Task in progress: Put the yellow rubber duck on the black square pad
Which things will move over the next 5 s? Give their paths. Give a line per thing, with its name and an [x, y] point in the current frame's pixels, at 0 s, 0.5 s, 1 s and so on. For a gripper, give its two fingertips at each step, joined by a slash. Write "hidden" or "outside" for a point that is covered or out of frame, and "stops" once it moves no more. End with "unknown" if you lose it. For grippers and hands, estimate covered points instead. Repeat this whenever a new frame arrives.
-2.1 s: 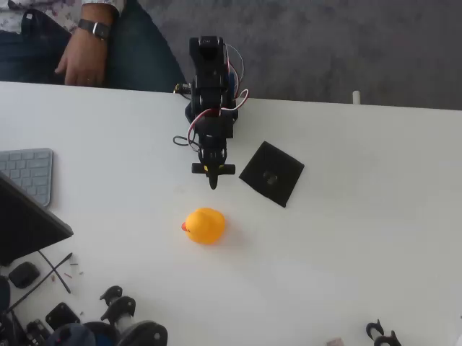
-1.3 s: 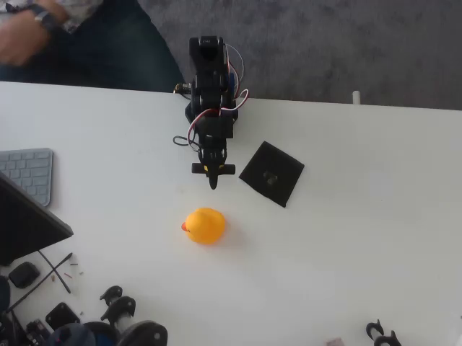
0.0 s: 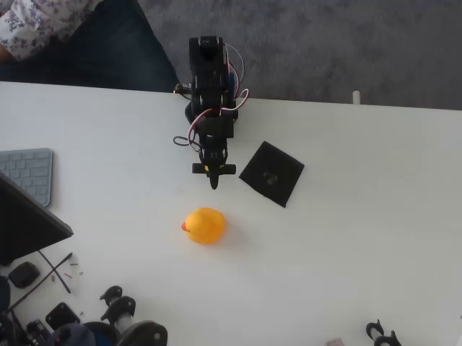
black robot gripper: [214, 188]/[214, 174] [214, 185]/[214, 173] [213, 168]/[214, 166] [214, 183]/[214, 181] [205, 197]/[207, 190] [190, 206]/[196, 191] [191, 203]/[198, 183] [193, 200]/[200, 175] [189, 206]/[198, 174] [178, 225]/[194, 172] [184, 235]/[197, 174]

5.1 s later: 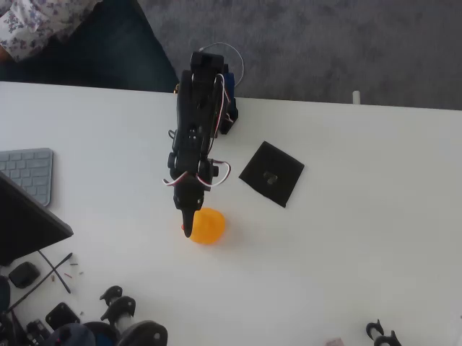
yellow rubber duck: [204, 226] [204, 226] [204, 226] [208, 217] [209, 215] [218, 214] [233, 203] [253, 184] [273, 165] [279, 165] [280, 169]
black robot gripper: [188, 236]/[199, 174] [187, 244]/[198, 181] [188, 244]/[198, 181] [191, 226]/[198, 181] [191, 221]/[199, 182] [200, 220]/[204, 181] [221, 209]/[217, 173] [248, 192]/[233, 162] [275, 176]/[249, 150] [283, 176]/[255, 152] [289, 182]/[256, 154]

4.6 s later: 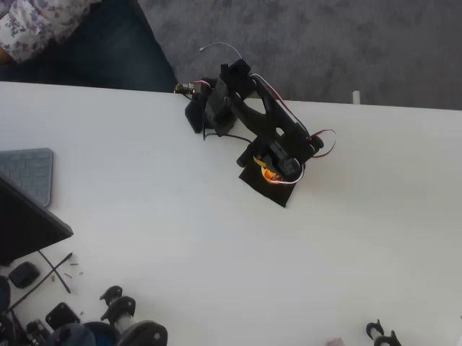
black robot gripper: [284, 177]/[256, 154] [291, 183]/[256, 154] [289, 186]/[253, 148] [288, 188]/[248, 144] [224, 216]/[216, 162] [205, 217]/[207, 169] [200, 210]/[206, 173] [198, 196]/[205, 171] [201, 184]/[206, 165] stops

